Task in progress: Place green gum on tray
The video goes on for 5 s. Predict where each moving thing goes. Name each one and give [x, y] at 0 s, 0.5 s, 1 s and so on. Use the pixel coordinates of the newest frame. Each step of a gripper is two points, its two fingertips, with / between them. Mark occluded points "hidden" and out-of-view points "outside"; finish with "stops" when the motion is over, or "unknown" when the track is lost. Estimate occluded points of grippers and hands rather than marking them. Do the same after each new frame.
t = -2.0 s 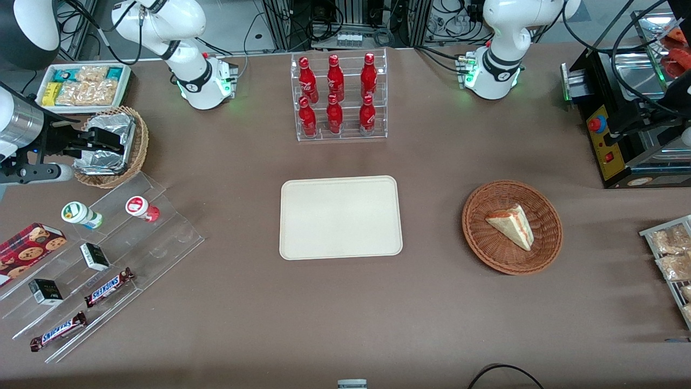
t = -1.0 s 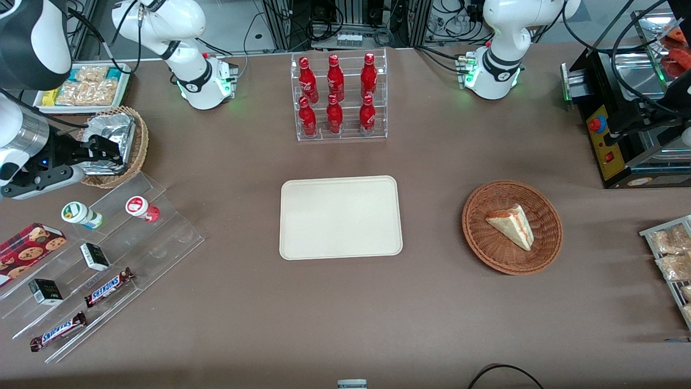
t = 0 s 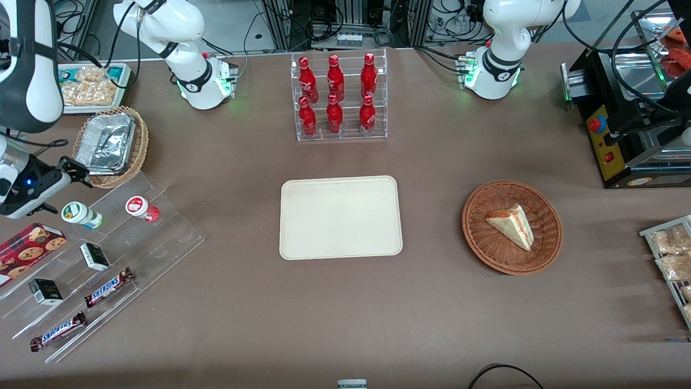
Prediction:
green gum bottle with white lid: [81, 215] [81, 215] [81, 215] [81, 215] [81, 215] [81, 215] [82, 214] [118, 215] [159, 213] hidden hidden
gripper: [58, 211]/[89, 188] [56, 218]/[88, 198] [56, 221]/[87, 201] [61, 224]/[92, 205] [70, 223]/[89, 210] [70, 223]/[88, 211] [64, 221]/[84, 208] [104, 222]/[123, 209] [151, 217]/[171, 207] [206, 210]/[226, 203] [255, 208]/[275, 204]

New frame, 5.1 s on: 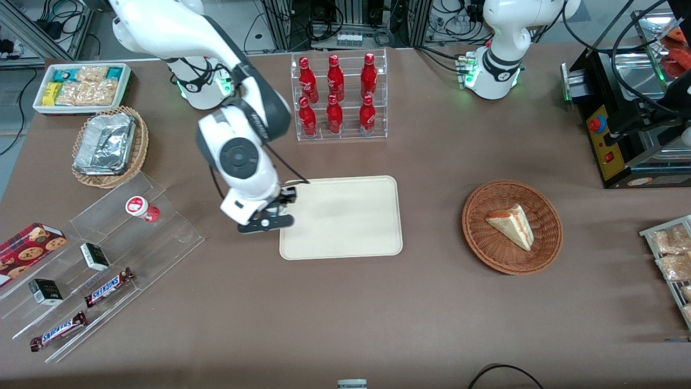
gripper: [263, 208]/[283, 205] [305, 207]/[324, 207] [322, 216]/[341, 216] [330, 214]/[348, 214] [333, 212]/[350, 212] [327, 213]/[355, 213] [326, 215]/[354, 214] [296, 203]/[327, 199] [257, 187]/[292, 180] [208, 189]/[245, 182] [153, 198]/[190, 197]

